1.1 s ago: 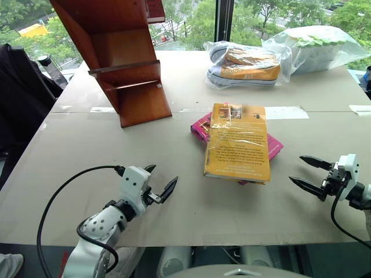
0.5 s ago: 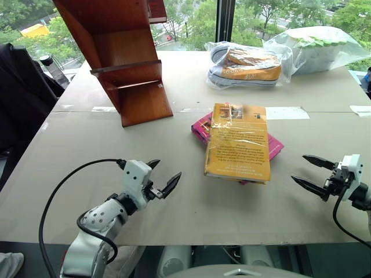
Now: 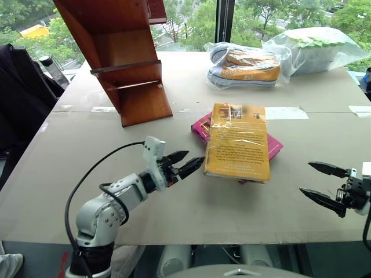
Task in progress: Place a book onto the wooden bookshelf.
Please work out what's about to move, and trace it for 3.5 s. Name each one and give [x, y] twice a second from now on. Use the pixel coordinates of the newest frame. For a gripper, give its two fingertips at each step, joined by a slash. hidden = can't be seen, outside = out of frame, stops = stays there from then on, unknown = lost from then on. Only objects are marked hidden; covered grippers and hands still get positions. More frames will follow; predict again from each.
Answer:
yellow book: [238, 142] [238, 142] [239, 99] [200, 16] [150, 38] [138, 50] [134, 49] [134, 49]
left gripper: [189, 151]/[205, 156] [219, 163]/[227, 160] [217, 137]/[223, 134] [161, 32]/[169, 44] [116, 39]/[121, 54] [91, 42]/[105, 64] [99, 80]/[128, 103] [146, 148]/[175, 157]
right gripper: [308, 163]/[299, 188] [311, 162]/[301, 191] [318, 136]/[304, 163] [297, 84]/[288, 107] [293, 76]/[285, 97] [291, 80]/[282, 101] [294, 105]/[283, 124] [297, 136]/[284, 153]

